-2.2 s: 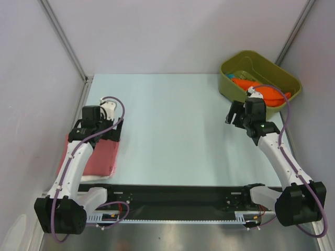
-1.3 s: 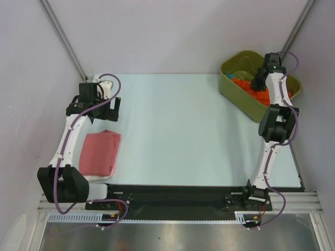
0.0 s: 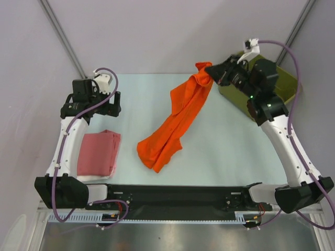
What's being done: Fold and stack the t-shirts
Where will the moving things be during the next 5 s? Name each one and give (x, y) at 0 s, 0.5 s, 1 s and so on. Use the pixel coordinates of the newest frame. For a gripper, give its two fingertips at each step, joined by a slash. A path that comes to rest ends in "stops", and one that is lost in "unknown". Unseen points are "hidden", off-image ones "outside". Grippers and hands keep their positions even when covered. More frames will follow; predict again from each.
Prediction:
orange t-shirt: (175, 121) (174, 137) (174, 136) (158, 127) (133, 114) (169, 125) (193, 128) (192, 129) (190, 130) (184, 126) (167, 96)
robot's left gripper: (102, 105)/(120, 109) (128, 129)/(140, 137) (142, 152)/(142, 152) (133, 118)/(133, 118) (86, 77)/(86, 77) (151, 143)/(151, 143) (181, 156)/(178, 170) (136, 132)/(142, 143) (135, 135)/(136, 136) (128, 120)/(128, 120) (87, 72)/(87, 72)
robot's right gripper: (207, 67)/(208, 67) (213, 111)/(226, 114) (180, 149)/(191, 146) (174, 144)/(174, 144) (159, 120)/(159, 120) (218, 98)/(218, 98) (220, 83)/(229, 84) (207, 122)/(218, 121) (196, 164)/(204, 163) (214, 151)/(214, 151) (242, 83)/(242, 83)

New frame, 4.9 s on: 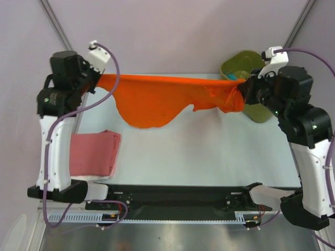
orange t-shirt: (166, 96) (168, 99) (167, 61) (167, 80) (166, 110) (166, 109) (166, 109) (166, 109) (171, 119) (172, 88) (176, 54)
robot's left gripper: (93, 76)/(93, 76) (95, 60)/(95, 60) (94, 38)/(94, 38) (108, 95)/(108, 95) (110, 121)/(110, 121) (110, 121)/(110, 121) (110, 121)/(110, 121) (110, 121)/(110, 121) (109, 140)/(109, 140) (109, 83)/(109, 83) (95, 41)/(95, 41)
robot's right gripper: (241, 85)/(241, 85) (231, 61)/(231, 61) (226, 27)/(226, 27) (213, 95)/(213, 95) (203, 123)/(206, 123) (214, 122)/(219, 123) (193, 134)/(202, 135) (203, 134)/(203, 134) (222, 154)/(222, 154) (223, 64)/(223, 64) (247, 21)/(247, 21)

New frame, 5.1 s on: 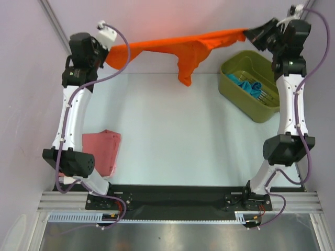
orange t-shirt: (177, 49) (175, 111) (176, 128) (175, 124) (175, 123) (175, 124) (182, 127) (188, 128) (187, 129) stops
robot's left gripper: (98, 51)/(98, 51) (111, 131)/(111, 131) (113, 149)/(113, 149) (118, 131)/(118, 132) (113, 117)/(120, 125) (128, 139)/(132, 148) (132, 138)/(136, 147) (131, 137)/(135, 143) (133, 141)/(133, 141) (126, 160)/(129, 170) (130, 152)/(132, 157)
robot's right gripper: (245, 32)/(245, 32) (235, 143)/(235, 143) (231, 159)/(231, 159) (225, 132)/(225, 132) (228, 126)/(237, 130) (226, 146)/(230, 149) (248, 151)/(248, 151) (247, 153)/(247, 153) stops

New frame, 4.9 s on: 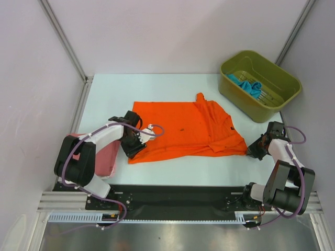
orange t-shirt: (185, 130) (185, 130) (185, 129) (186, 128) (186, 128) (186, 128) (186, 132) (187, 142) (186, 144) stops
robot's left gripper: (130, 152)/(133, 158) (132, 158)/(132, 158) (130, 138)/(130, 138) (131, 132)/(131, 132) (125, 124)/(132, 131) (129, 145)/(132, 154) (134, 150)/(134, 150) (128, 168)/(129, 172) (122, 113)/(130, 121) (119, 119)/(128, 125) (129, 125)/(130, 125)
robot's right gripper: (247, 154)/(247, 154) (247, 154)/(247, 154) (247, 154)/(247, 154) (246, 153)/(248, 155) (250, 139)/(255, 144) (243, 151)/(248, 156) (247, 157)/(247, 157) (247, 172)/(247, 172) (239, 109)/(253, 118) (221, 112)/(229, 112) (223, 118)/(223, 118)

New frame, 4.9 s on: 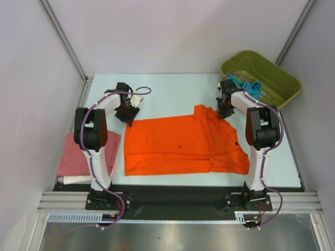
orange t-shirt: (186, 144) (186, 144) (186, 144) (186, 144) (186, 144) (187, 141) (186, 143) (187, 149) stops
robot's left gripper: (125, 122)/(131, 126) (130, 125)/(130, 125) (132, 125)/(132, 125) (132, 125)/(132, 125) (132, 125)/(132, 125) (131, 120)/(131, 120) (128, 119)/(128, 119) (129, 141)/(129, 141) (127, 134)/(127, 134) (127, 136)/(127, 136) (126, 128)/(129, 136)
robot's right gripper: (222, 118)/(223, 118) (232, 123)/(232, 123) (218, 102)/(223, 101) (215, 110)/(218, 109) (215, 110)/(215, 110) (218, 93)/(218, 93) (228, 100)/(228, 100) (236, 140)/(236, 140) (241, 145)/(241, 145) (239, 155)/(239, 155) (221, 135)/(225, 136)

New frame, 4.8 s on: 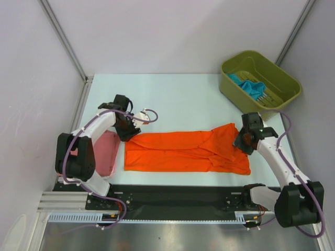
robot's left gripper: (125, 133)/(128, 141) (124, 132)/(128, 140) (125, 132)/(129, 140) (136, 125)/(140, 133) (187, 137)/(189, 145) (203, 148)/(206, 156) (206, 153)/(206, 153) (204, 154)/(204, 154) (198, 153)/(198, 153) stops
robot's right gripper: (235, 147)/(242, 151) (207, 140)/(214, 140) (206, 145)/(206, 145) (198, 154)/(206, 152) (232, 148)/(235, 151) (231, 153)/(235, 155) (234, 154)/(234, 154) (236, 149)/(236, 149) (235, 156)/(235, 156) (226, 162)/(230, 166) (227, 162)/(227, 162)

